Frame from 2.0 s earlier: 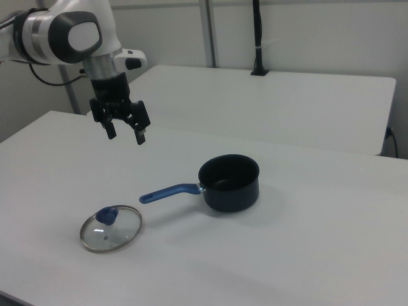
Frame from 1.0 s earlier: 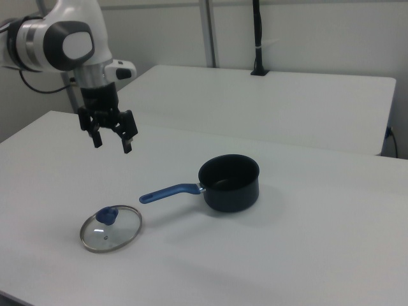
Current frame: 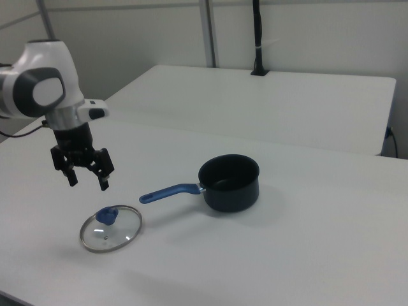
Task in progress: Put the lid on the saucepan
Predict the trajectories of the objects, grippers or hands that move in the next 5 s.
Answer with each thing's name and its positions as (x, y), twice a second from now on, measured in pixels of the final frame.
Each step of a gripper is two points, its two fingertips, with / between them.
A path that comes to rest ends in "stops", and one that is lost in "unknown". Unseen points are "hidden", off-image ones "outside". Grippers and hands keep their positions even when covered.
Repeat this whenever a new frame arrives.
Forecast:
glass lid with blue knob: (111, 228) (111, 228) (111, 228) (111, 228) (111, 228) (111, 228) (111, 228) (110, 228) (111, 224) (111, 216) (107, 194)
gripper: (105, 189)/(77, 185) (112, 204)/(83, 200) (117, 212)/(89, 208) (120, 221)/(92, 217) (121, 218)/(94, 215) (120, 219)/(96, 215) (119, 220)/(94, 217) (117, 221)/(97, 218) (117, 220)/(98, 218) (118, 210)/(99, 208) (113, 193)/(94, 191)

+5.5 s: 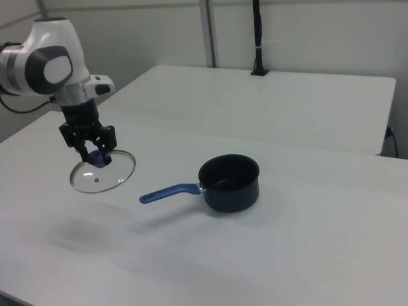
glass lid with blue knob: (103, 171) (137, 166) (171, 161) (191, 160) (206, 161) (221, 161) (225, 163) (226, 166) stops
gripper: (108, 163)/(89, 161) (141, 155)/(123, 151) (178, 153)/(160, 148) (201, 163)/(184, 157) (213, 162)/(196, 156) (228, 156)/(211, 149) (232, 157)/(216, 151) (232, 162)/(216, 156) (230, 164)/(214, 158) stops

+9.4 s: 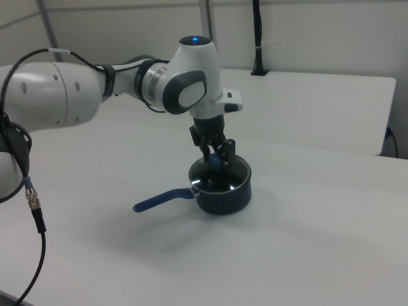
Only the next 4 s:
glass lid with blue knob: (220, 173) (220, 174) (222, 175) (225, 176) (228, 177) stops
dark saucepan with blue handle: (212, 188) (212, 188) (214, 188) (217, 188) (219, 188) stops
gripper: (225, 169)/(210, 161) (226, 170)/(210, 162) (227, 175)/(207, 164) (230, 173)/(209, 163) (241, 171)/(220, 161) (234, 163)/(211, 152) (198, 142)/(173, 132) (170, 137)/(144, 130) (160, 135)/(132, 130)

